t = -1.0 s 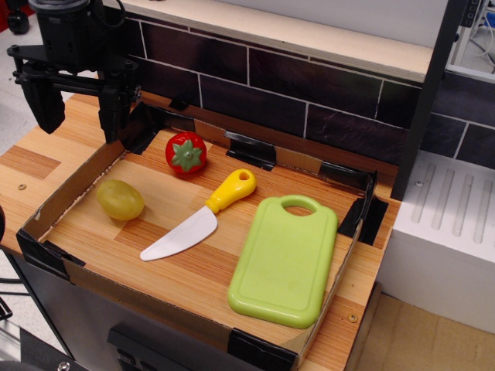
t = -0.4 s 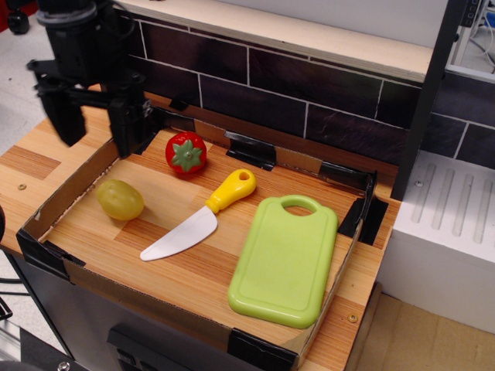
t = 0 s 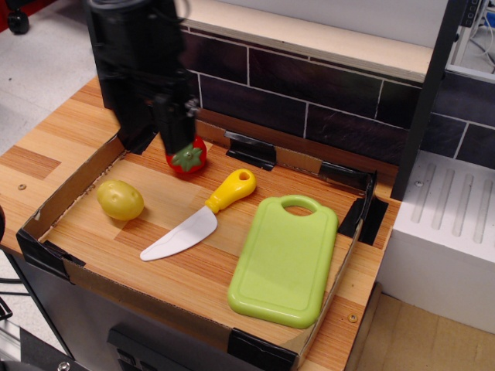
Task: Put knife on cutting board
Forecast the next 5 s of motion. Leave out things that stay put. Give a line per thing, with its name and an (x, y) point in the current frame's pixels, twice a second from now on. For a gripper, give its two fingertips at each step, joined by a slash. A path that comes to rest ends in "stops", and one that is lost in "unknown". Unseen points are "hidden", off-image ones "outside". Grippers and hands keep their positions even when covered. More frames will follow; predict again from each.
toy knife with yellow handle: (202, 216) (202, 216) (202, 216) (202, 216) (202, 216) (202, 215) (203, 214) (212, 217) (259, 211) (282, 220) (280, 237)
black robot gripper: (135, 138)/(177, 153) (173, 144)/(213, 168) (203, 162)/(242, 189) (212, 168)/(250, 191) (216, 176)/(251, 199) (220, 181)/(250, 202) (225, 186)/(249, 205) (232, 189)/(257, 205) (266, 177)/(303, 189) (274, 185)/(313, 194) (273, 203)/(311, 213)

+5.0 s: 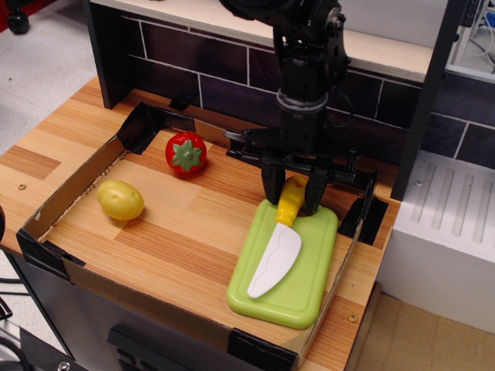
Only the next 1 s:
black robot gripper: (273, 203)/(311, 213) (266, 199)/(320, 213) (256, 157)/(323, 172)

